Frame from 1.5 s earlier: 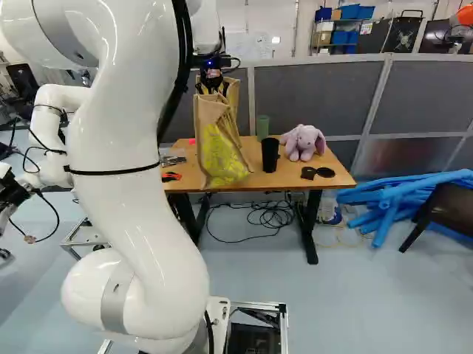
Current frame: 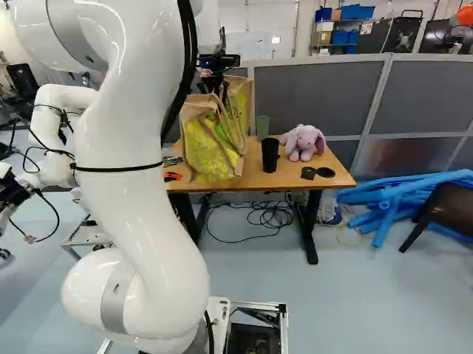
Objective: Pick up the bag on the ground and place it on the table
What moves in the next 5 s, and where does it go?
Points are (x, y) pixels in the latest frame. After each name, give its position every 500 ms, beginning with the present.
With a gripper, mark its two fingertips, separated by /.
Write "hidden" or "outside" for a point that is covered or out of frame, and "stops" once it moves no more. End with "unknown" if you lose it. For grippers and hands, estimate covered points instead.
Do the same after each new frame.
yellow-green burlap tote bag: (212, 139) (215, 142) (218, 145) (221, 149) (221, 151) (222, 154) stops
black gripper with orange fingertips: (213, 103)/(217, 102) (214, 107)/(218, 107) (215, 112)/(220, 111) (214, 117)/(223, 116) (210, 121)/(230, 120) (207, 125)/(237, 124) (204, 126)/(241, 124) (204, 119)/(240, 117) (204, 113)/(239, 111) (205, 108)/(239, 105) (205, 108)/(239, 105)

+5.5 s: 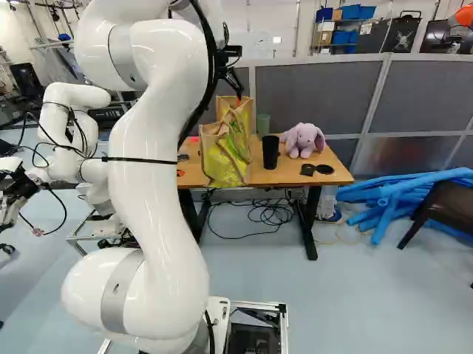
yellow-green burlap tote bag: (225, 153) (227, 148) (230, 142) (232, 136) (233, 130) (234, 127) stops

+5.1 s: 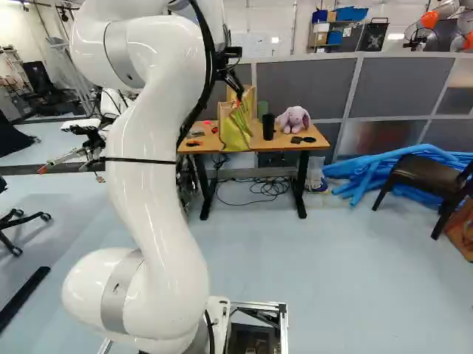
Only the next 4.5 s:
black gripper with orange fingertips: (205, 108)/(239, 106) (208, 111)/(240, 110) (209, 116)/(241, 114) (209, 121)/(242, 120) (210, 129)/(243, 128) (211, 139)/(243, 137) (210, 148)/(242, 147) (209, 158)/(241, 157) (209, 166)/(240, 164) (208, 172)/(240, 170)

